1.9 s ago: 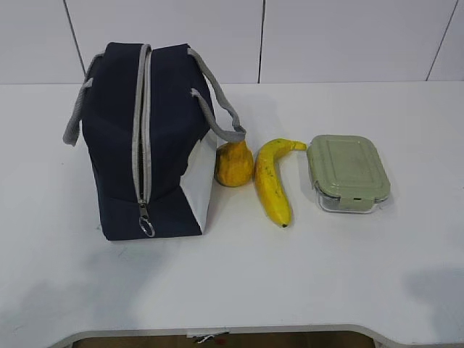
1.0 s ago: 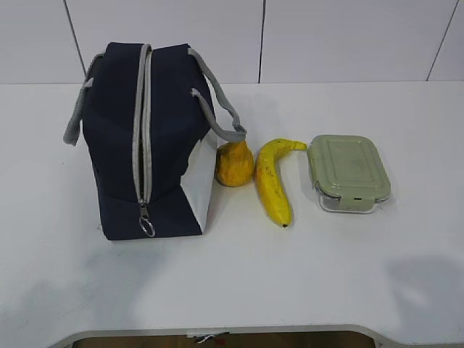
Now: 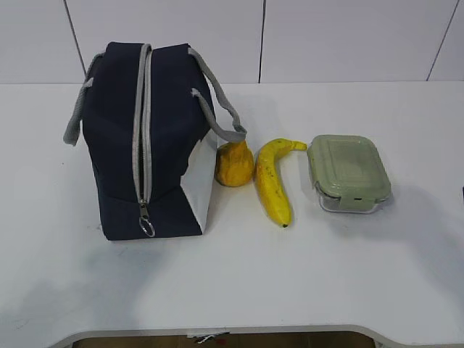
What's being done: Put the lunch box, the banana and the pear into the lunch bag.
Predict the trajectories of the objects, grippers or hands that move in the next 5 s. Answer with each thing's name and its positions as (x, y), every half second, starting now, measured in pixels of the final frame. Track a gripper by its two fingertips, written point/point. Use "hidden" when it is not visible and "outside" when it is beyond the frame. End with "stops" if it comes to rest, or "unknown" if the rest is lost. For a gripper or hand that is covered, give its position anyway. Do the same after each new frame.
robot's right gripper: (463, 209)/outside (431, 135)/(461, 139) (431, 112)/(450, 125) (445, 144)/(463, 157) (429, 139)/(453, 160) (410, 145)/(432, 168) (397, 145)/(415, 169) (362, 158)/(379, 177) (360, 160)/(376, 178) (353, 152)/(368, 172) (354, 162)/(369, 180)

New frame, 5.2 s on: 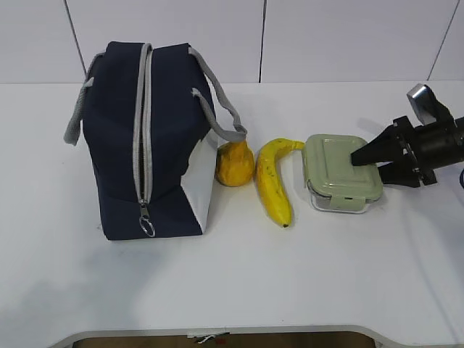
green-lidded lunch box: (342, 173) (341, 173) (346, 171) (356, 151) (351, 104) (309, 60) (257, 38) (224, 33) (193, 32) (187, 55) (199, 95)
robot's left gripper: outside outside outside outside outside outside outside (47, 58)/(73, 47) (90, 88)/(111, 76) (107, 92)/(107, 91) (109, 90)/(110, 90)
robot's right gripper: (355, 163)/(368, 179) (356, 164)/(366, 176) (361, 163)/(372, 177) (372, 144)/(385, 158) (377, 88)/(388, 106) (331, 39)/(341, 62) (264, 8)/(272, 36) (237, 7)/(249, 34) outside/(237, 26) (199, 41)/(212, 64) (219, 83)/(236, 94)

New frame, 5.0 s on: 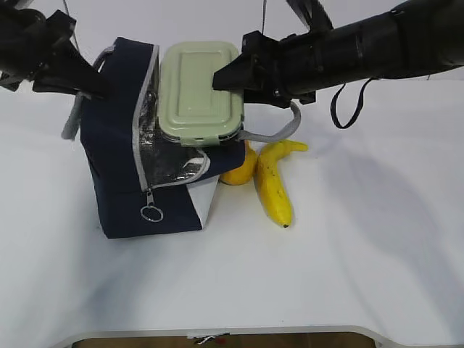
navy lunch bag: (154, 141) (156, 131) (157, 132) (153, 133) (148, 135) (153, 134) (157, 133) (157, 133) (159, 132) (153, 132) (148, 132)
green-lidded lunch box: (200, 94) (180, 98) (167, 118) (154, 128) (148, 131) (153, 137) (157, 143) (155, 149) (154, 154) (151, 158) (148, 160)
robot's left gripper: (107, 92)/(108, 92) (122, 67)/(122, 67) (124, 67)/(124, 66) (126, 72)/(127, 72) (130, 83)/(131, 83) (133, 78)/(133, 77) (133, 75)/(133, 75) (133, 75)/(133, 74) (133, 75)/(133, 74) (120, 76)/(121, 76) (116, 79)/(116, 79)
robot's right gripper: (218, 82)/(235, 93) (192, 81)/(210, 90) (179, 108)/(197, 117) (165, 122)/(181, 133) (160, 122)/(175, 135) (160, 123)/(176, 135) (174, 133)/(193, 140) (173, 133)/(195, 142) (174, 141)/(199, 148) (185, 94)/(212, 100) (176, 37)/(207, 49)

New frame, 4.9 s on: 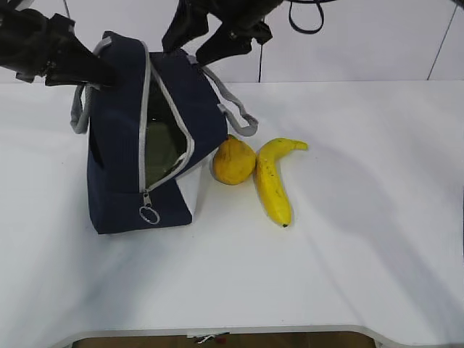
navy lunch bag: (149, 132) (147, 133) (147, 134) (147, 134) (147, 134) (147, 134) (150, 133) (155, 130) (160, 128) (163, 125) (165, 123)
yellow banana: (273, 180) (273, 180) (273, 180) (273, 180) (273, 180) (274, 180) (256, 156) (223, 112) (191, 69) (180, 68) (177, 82)
robot's left gripper: (117, 79)/(117, 79) (115, 81)/(116, 81) (115, 81)/(115, 81) (115, 82)/(116, 82) (116, 82)/(116, 82) (116, 82)/(116, 82) (116, 83)/(116, 82) (117, 85)/(117, 85) (126, 71)/(126, 71) (128, 67)/(128, 67) (125, 55)/(126, 55)
robot's right gripper: (172, 51)/(202, 63) (240, 72)/(271, 72) (273, 126)/(305, 121) (264, 167)/(295, 164) (257, 177)/(286, 175) (258, 181)/(284, 180) (267, 180)/(284, 178) (266, 118)/(283, 117) (194, 54)/(211, 59) (168, 81)/(182, 86) (172, 93)/(186, 97)

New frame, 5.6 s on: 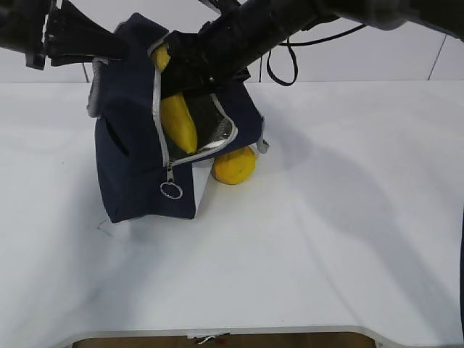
navy lunch bag: (167, 120) (167, 120) (163, 121) (128, 130) (118, 135) stops
yellow banana: (173, 99) (167, 107) (161, 114) (144, 124) (130, 135) stops
robot's left gripper: (126, 53)/(126, 52) (126, 53)/(126, 53) (118, 55)/(118, 55) (68, 69)/(68, 69) (56, 78)/(56, 78) stops
robot's right gripper: (161, 92)/(176, 95) (160, 94)/(183, 99) (157, 70)/(185, 75) (234, 50)/(264, 40) (252, 113)/(278, 103) (238, 142)/(264, 135) (223, 141)/(249, 136) (214, 137)/(238, 132) (210, 143)/(234, 136) (216, 145)/(238, 136) (229, 146)/(242, 140)

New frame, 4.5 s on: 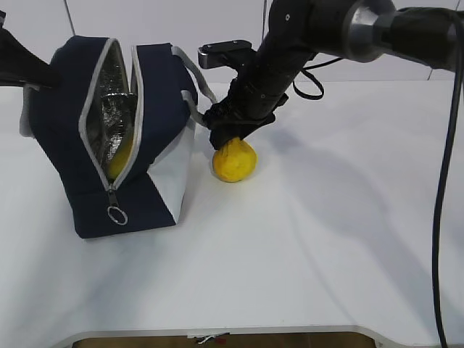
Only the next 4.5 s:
navy lunch bag: (117, 136) (117, 136) (117, 136) (123, 127) (133, 119) (133, 119) (133, 119) (132, 120) (149, 118) (203, 110)
yellow banana: (128, 136) (128, 136) (128, 136) (139, 124) (143, 118) (139, 115) (139, 115) (138, 117) (154, 114) (203, 102)
yellow pear: (234, 158) (240, 166) (262, 129) (204, 69) (154, 96) (159, 134) (159, 134) (159, 135) (159, 136) hidden
robot's left gripper: (55, 82)/(56, 82) (55, 82)/(56, 82) (56, 81)/(56, 81) (64, 59)/(64, 59) (67, 51)/(67, 51) (67, 50)/(67, 50) (67, 51)/(67, 50) (67, 51)/(67, 50) (76, 60)/(76, 60) (142, 60)/(142, 59)
robot's right gripper: (216, 145)/(239, 136) (230, 146)/(243, 141) (251, 112)/(264, 105) (185, 26)/(202, 27) (156, 65)/(176, 69) (169, 55)/(201, 56) (198, 74)/(231, 73) (195, 89)/(228, 88) (211, 98)/(212, 98) (251, 50)/(252, 50)

